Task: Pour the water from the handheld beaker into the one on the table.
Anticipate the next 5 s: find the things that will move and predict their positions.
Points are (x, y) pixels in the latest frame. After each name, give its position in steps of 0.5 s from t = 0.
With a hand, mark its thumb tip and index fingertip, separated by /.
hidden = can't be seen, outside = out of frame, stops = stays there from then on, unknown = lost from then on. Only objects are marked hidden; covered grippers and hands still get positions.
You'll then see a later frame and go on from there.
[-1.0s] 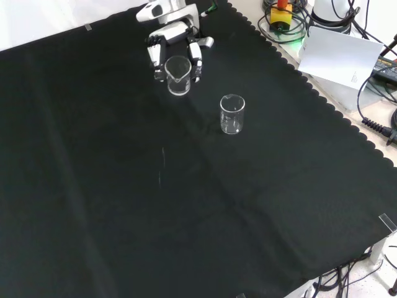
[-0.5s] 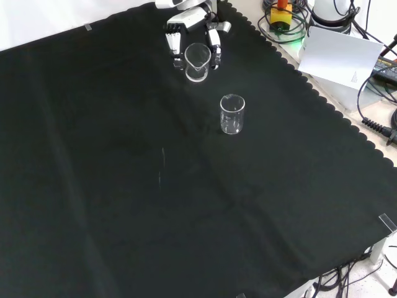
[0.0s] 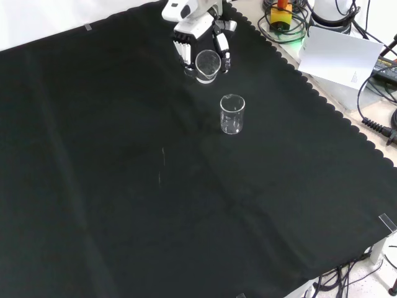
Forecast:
clear glass beaker: (207, 66) (213, 71) (215, 67) (218, 67) (222, 75) (225, 75) (229, 76) (231, 78) (231, 79) stops
white five-fingered robot hand: (226, 70)/(190, 73) (231, 74)/(198, 81) (234, 71)/(201, 79) (237, 70)/(204, 80) (240, 76)/(207, 88) (243, 76)/(211, 89) (247, 76)/(215, 90) (249, 77)/(218, 93) (249, 78)/(217, 95) (248, 78)/(215, 96) (247, 79)/(214, 96)

